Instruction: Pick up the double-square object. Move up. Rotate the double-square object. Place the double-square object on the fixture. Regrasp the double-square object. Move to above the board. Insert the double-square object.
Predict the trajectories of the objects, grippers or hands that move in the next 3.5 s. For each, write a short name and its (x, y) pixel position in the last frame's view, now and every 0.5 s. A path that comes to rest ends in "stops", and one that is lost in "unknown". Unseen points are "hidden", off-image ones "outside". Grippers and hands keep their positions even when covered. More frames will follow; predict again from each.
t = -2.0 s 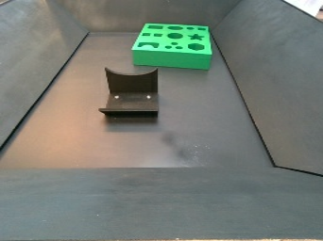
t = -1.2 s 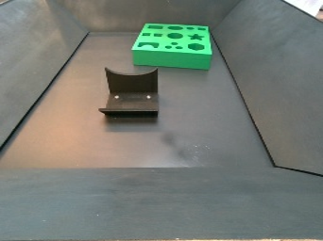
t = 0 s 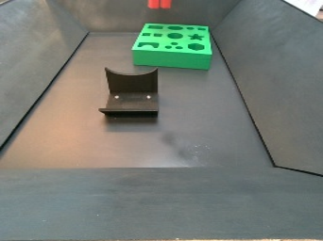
red double-square peg: (159, 2) (160, 5) (158, 8) (157, 10) (157, 13) (155, 14) (152, 14) (148, 14)

